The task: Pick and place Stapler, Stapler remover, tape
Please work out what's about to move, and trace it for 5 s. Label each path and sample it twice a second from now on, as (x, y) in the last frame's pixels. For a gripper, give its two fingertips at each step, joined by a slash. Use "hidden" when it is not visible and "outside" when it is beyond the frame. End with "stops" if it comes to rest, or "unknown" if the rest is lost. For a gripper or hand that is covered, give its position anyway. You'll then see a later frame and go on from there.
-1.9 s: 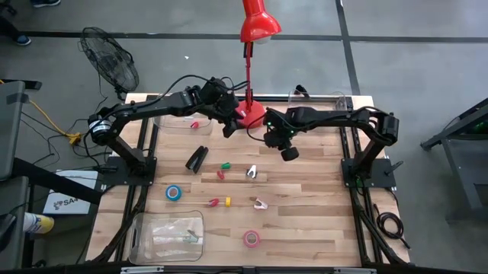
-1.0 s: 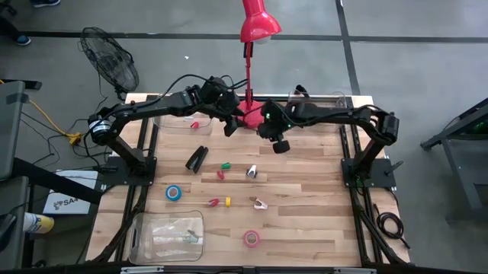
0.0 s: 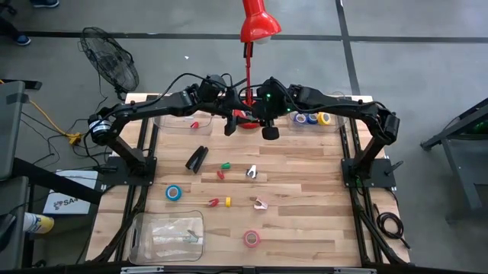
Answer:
teal staple remover: (249, 116) (247, 115) (245, 114) (241, 112) (221, 119) hidden hidden hidden hidden hidden hidden
robot's left gripper: (251, 111)/(251, 120) (251, 113)/(251, 117) (250, 112)/(250, 116) (242, 108)/(243, 112) (220, 115)/(222, 118) (205, 134)/(207, 137) (191, 160)/(194, 163) (174, 195)/(177, 198) (158, 218)/(161, 221) (162, 225)/(165, 229) (168, 230)/(170, 234)
robot's right gripper: (252, 122)/(252, 117) (252, 122)/(252, 117) (254, 125)/(254, 116) (268, 115)/(270, 104) (273, 108)/(275, 97) (272, 110)/(274, 99) (271, 112)/(273, 101) (271, 112)/(274, 102) (271, 112)/(274, 102) (271, 113)/(274, 103) (270, 116)/(273, 106)

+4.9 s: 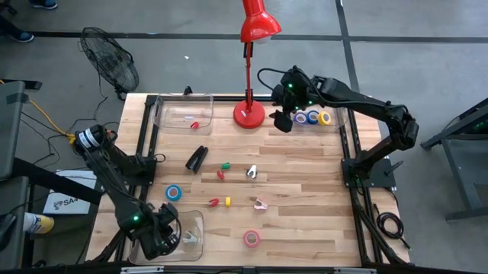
black stapler: (197, 159) (197, 159) (197, 159) (197, 159) (197, 159) (197, 159) (197, 159) (198, 159) (199, 160) (200, 160) (199, 136)
robot's left gripper: (167, 229)/(170, 233) (163, 230)/(170, 238) (162, 228)/(172, 239) (162, 190)/(174, 199) (182, 160)/(195, 165) (191, 147)/(207, 154) (193, 148)/(207, 157) (192, 157)/(206, 164) (194, 162)/(203, 167) (198, 161)/(205, 165) (198, 133)/(207, 137)

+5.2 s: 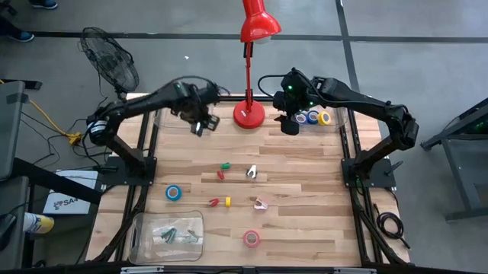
black stapler: (199, 124) (183, 110) (182, 112) (182, 115) stops
robot's left gripper: (195, 120)/(204, 123) (178, 107)/(187, 109) (178, 111)/(187, 113) (178, 114)/(186, 117) (177, 115)/(185, 118) (177, 115)/(185, 118) (176, 115)/(187, 120) (176, 112)/(187, 116) (177, 119)/(189, 123) (171, 147)/(184, 152) (161, 176)/(175, 178)

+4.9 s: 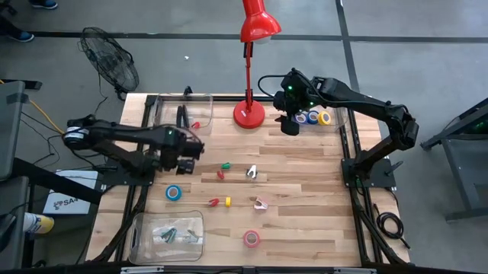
light blue tape roll: (173, 193) (173, 193) (174, 193) (182, 186) (202, 162) (220, 127) (231, 120) (240, 114) stops
robot's left gripper: (163, 172)/(176, 174) (159, 186)/(172, 188) (161, 191)/(170, 192) (174, 192)/(175, 193) (207, 152)/(208, 152) (219, 120)/(220, 122) (237, 110)/(237, 111) (242, 108)/(243, 110) stops
robot's right gripper: (276, 121)/(276, 110) (275, 120)/(275, 109) (275, 120)/(275, 109) (274, 120)/(276, 109) (268, 128)/(267, 118) (256, 130)/(252, 119) (248, 129)/(244, 117) (247, 130)/(244, 118) (247, 125)/(245, 114) (248, 130)/(244, 119) (246, 129)/(244, 121)

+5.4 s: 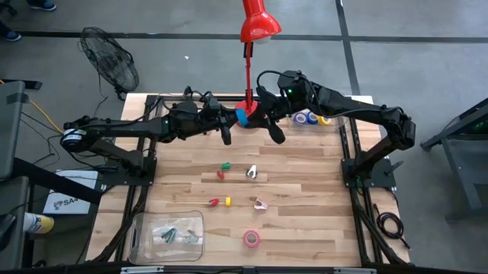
light blue tape roll: (242, 117) (244, 118) (263, 107) (300, 91) hidden hidden (300, 108) hidden hidden hidden hidden
robot's left gripper: (244, 109)/(244, 110) (242, 108)/(246, 114) (238, 107)/(244, 116) (236, 110)/(243, 119) (235, 112)/(242, 120) (235, 112)/(242, 120) (235, 119)/(241, 127) (228, 140)/(233, 148) (201, 151)/(210, 157) (207, 162)/(218, 164) (211, 167)/(222, 169)
robot's right gripper: (245, 127)/(244, 124) (247, 126)/(246, 124) (262, 114)/(263, 113) (301, 96)/(301, 95) (302, 102)/(303, 101) (301, 108)/(302, 106) (300, 107)/(304, 102) (298, 103)/(302, 98) (295, 112)/(299, 108) (289, 127)/(294, 122) (289, 135)/(295, 130)

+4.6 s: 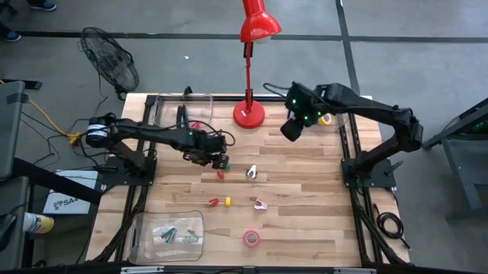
small red stapler: (220, 174) (220, 174) (220, 174) hidden hidden hidden (230, 173) stops
robot's left gripper: (208, 163)/(218, 166) (212, 168)/(222, 169) (213, 172)/(224, 171) (216, 176)/(227, 174) (217, 176)/(227, 174) (218, 164)/(225, 172) (222, 161)/(224, 172) (225, 161)/(226, 171) (225, 164)/(226, 169) (225, 165)/(225, 167) (219, 165)/(221, 167)
robot's right gripper: (289, 129)/(294, 124) (289, 136)/(294, 130) (288, 138)/(293, 131) (288, 140)/(292, 132) (289, 142)/(292, 134) (289, 144)/(292, 136) (289, 145)/(292, 137) (289, 145)/(292, 137) (289, 145)/(292, 137) (290, 145)/(292, 137) (291, 141)/(292, 133)

